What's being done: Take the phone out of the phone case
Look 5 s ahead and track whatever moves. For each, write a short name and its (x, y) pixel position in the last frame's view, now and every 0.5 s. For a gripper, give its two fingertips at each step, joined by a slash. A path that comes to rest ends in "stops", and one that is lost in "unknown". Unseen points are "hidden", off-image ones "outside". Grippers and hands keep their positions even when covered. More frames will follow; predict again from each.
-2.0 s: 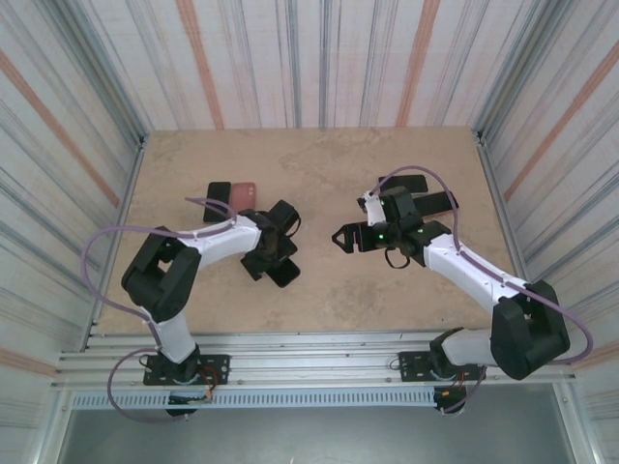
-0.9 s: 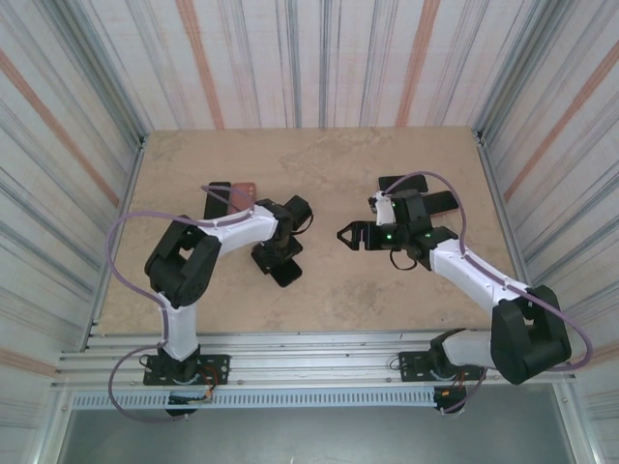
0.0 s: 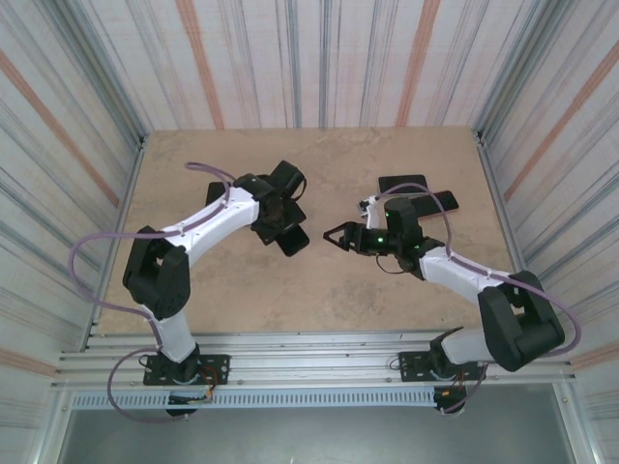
black phone: (285, 231) (293, 224) (299, 219) (309, 202) (316, 181) (324, 169) (325, 166) (324, 161) (323, 157) (328, 156) (329, 154)
black phone case: (285, 231) (293, 224) (299, 219) (309, 202) (316, 181) (324, 169) (325, 166) (324, 161) (323, 157) (328, 156) (329, 154)
robot's left gripper: (273, 237)/(295, 222) (284, 229)/(306, 214) (288, 227)/(312, 210) (285, 211)/(310, 189) (300, 178)/(312, 162) (310, 157)/(314, 148) (315, 150)/(317, 145) (316, 145)/(317, 143) (310, 139)/(311, 137) stops
robot's right gripper: (325, 236)/(339, 240) (309, 230)/(316, 233) (309, 225)/(310, 226) (318, 212)/(319, 213) (327, 190)/(327, 192) (332, 180)/(332, 181) (332, 178)/(332, 180) (333, 177)/(332, 181) (333, 182)/(333, 188) (330, 183)/(331, 187) (331, 181)/(331, 183)

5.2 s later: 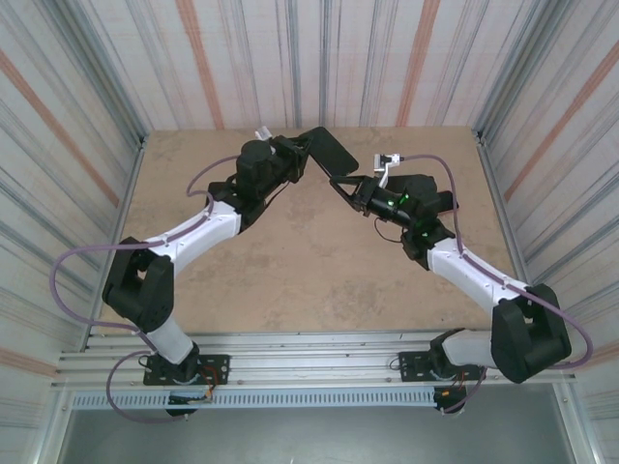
robot's left gripper: (311, 140)/(311, 137) (312, 143)/(312, 141) (313, 142)/(313, 140) (310, 130)/(310, 128) (312, 118)/(313, 118) (317, 126)/(318, 128) stops
robot's right gripper: (332, 181)/(332, 182) (334, 186)/(335, 186) (338, 184)/(339, 186) (351, 181)/(354, 184) (342, 185)/(345, 181) (330, 195)/(330, 189) (325, 195)/(325, 192) stops

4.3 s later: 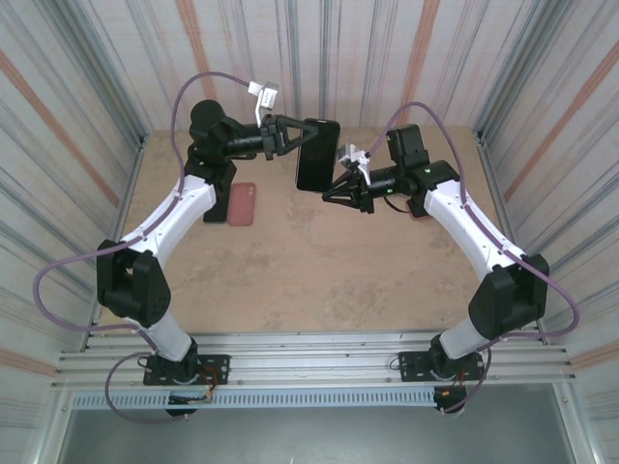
black phone: (318, 156) (318, 154) (318, 152) (319, 148) (316, 142) (318, 143) (320, 143) (321, 144) (318, 148) stops
black phone case: (318, 156) (318, 154) (318, 152) (319, 148) (316, 142) (318, 143) (320, 144) (321, 145) (318, 149) stops
robot's left gripper: (316, 129)/(316, 130) (316, 128)/(316, 129) (316, 128)/(316, 129) (317, 122)/(317, 123) (316, 115)/(316, 116) (311, 108)/(311, 108) (308, 107)/(308, 106) (313, 118)/(313, 116) (302, 127)/(302, 125) (297, 130)/(297, 127) (297, 145)/(297, 136)
robot's right gripper: (323, 199)/(323, 195) (323, 198)/(323, 195) (325, 191)/(325, 189) (325, 180)/(325, 178) (320, 183)/(321, 178) (320, 180)/(321, 175) (323, 173)/(324, 169) (327, 158)/(328, 156) stops

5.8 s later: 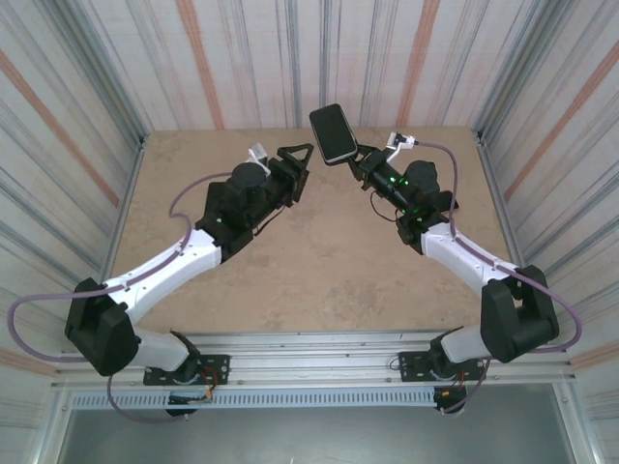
black phone: (334, 133) (334, 131) (334, 128) (334, 127) (336, 128) (334, 130) (334, 134) (334, 139) (328, 135) (321, 133) (295, 148)
black phone case: (334, 134) (334, 132) (334, 129) (335, 128) (336, 129) (334, 133) (335, 138) (335, 144) (329, 142) (327, 144) (324, 161)
robot's left gripper: (306, 170)/(309, 147) (325, 154)/(326, 134) (336, 159)/(337, 139) (338, 156)/(338, 138) (339, 151)/(338, 138) (338, 143)/(338, 139) (339, 145)/(339, 143) (340, 153)/(341, 150) (332, 145)/(332, 142) (325, 142)/(325, 140) (290, 141)/(290, 139)
robot's right gripper: (342, 144)/(342, 144) (340, 141)/(340, 141) (342, 139)/(342, 139) (341, 140)/(341, 140) (342, 141)/(342, 141) (340, 143)/(340, 143) (339, 150)/(339, 150) (342, 158)/(342, 158) (330, 154)/(331, 155) (334, 158)/(335, 159) (333, 164)/(334, 165)

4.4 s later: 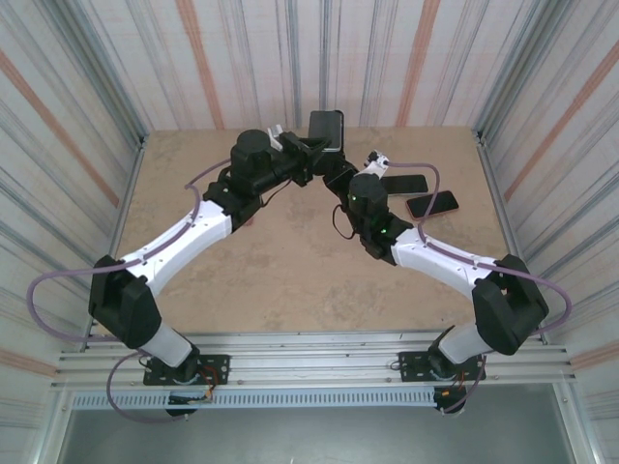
black phone: (325, 131) (298, 146) (274, 161) (276, 182) (276, 193) (276, 196) (276, 198) stops
black phone case: (328, 142) (324, 159) (321, 175) (315, 186) (311, 193) (310, 195) (310, 197) (309, 200) (306, 199) (303, 198) (300, 198)
robot's left gripper: (326, 142)/(326, 139) (293, 139)/(293, 137) (277, 177)/(277, 175) (278, 199)/(278, 197) (280, 203)/(280, 202) (278, 205)/(279, 203) (277, 214)/(279, 207) (274, 221)/(279, 207) (271, 222)/(277, 206) stops
robot's right gripper: (334, 158)/(334, 159) (334, 163)/(334, 164) (324, 186)/(324, 186) (318, 198)/(318, 199) (316, 201)/(316, 202) (316, 202)/(316, 202) (315, 204)/(316, 204) (314, 207)/(314, 207) (310, 203)/(310, 203) (308, 204)/(308, 204) (303, 205)/(306, 209)

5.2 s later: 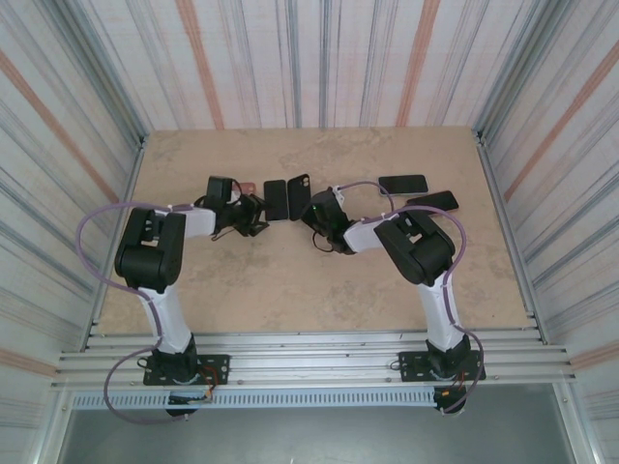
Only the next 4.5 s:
robot's left gripper: (268, 224)/(273, 207) (265, 224)/(271, 207) (263, 218)/(270, 200) (257, 205)/(268, 185) (271, 205)/(287, 185) (275, 206)/(292, 186) (275, 207)/(292, 187) (274, 206)/(291, 185) stops
robot's right gripper: (302, 207)/(308, 211) (301, 206)/(312, 213) (300, 203)/(318, 212) (313, 193)/(335, 203) (369, 184)/(396, 196) (387, 176)/(411, 195) (385, 175)/(403, 197) (388, 175)/(404, 198) (391, 171)/(408, 193) (394, 172)/(410, 194)

